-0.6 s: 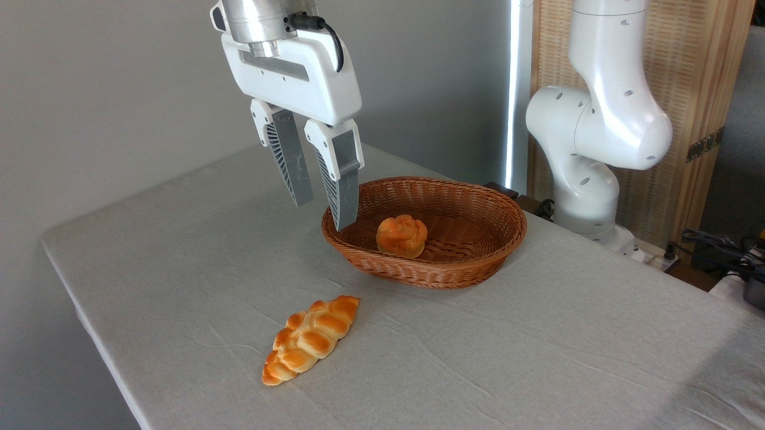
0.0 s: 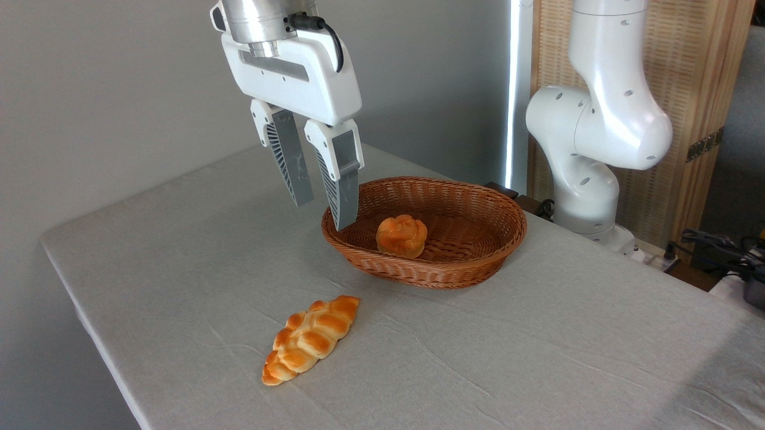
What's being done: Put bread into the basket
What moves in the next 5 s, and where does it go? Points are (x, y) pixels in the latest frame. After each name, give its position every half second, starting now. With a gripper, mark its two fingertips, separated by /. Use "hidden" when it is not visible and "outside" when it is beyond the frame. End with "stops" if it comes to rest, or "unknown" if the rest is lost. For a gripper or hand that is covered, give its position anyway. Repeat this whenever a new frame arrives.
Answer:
braided bread loaf: (311, 339) (311, 339) (311, 339) (311, 339) (310, 339) (312, 328) (347, 266) (456, 207) (466, 220) (464, 226) (465, 231)
robot gripper: (304, 203)/(345, 227) (296, 238)/(343, 261) (288, 277)/(339, 299) (290, 314)/(337, 336) (297, 326)/(337, 344) (306, 316)/(338, 329) (343, 248)/(373, 263) (454, 192)/(473, 204) (464, 209)/(482, 223) (462, 217)/(483, 234) (457, 214)/(485, 237)

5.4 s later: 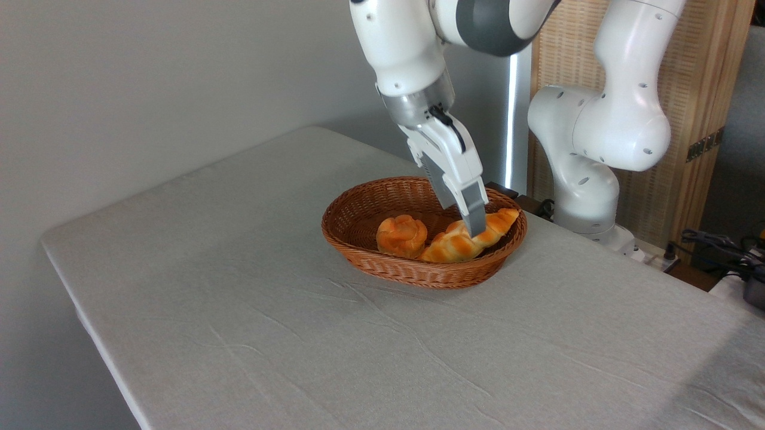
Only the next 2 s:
robot gripper: (448, 207)/(477, 234) (384, 187)/(414, 216) (318, 201)/(355, 229) (310, 202)/(351, 228) (309, 203)/(351, 229)

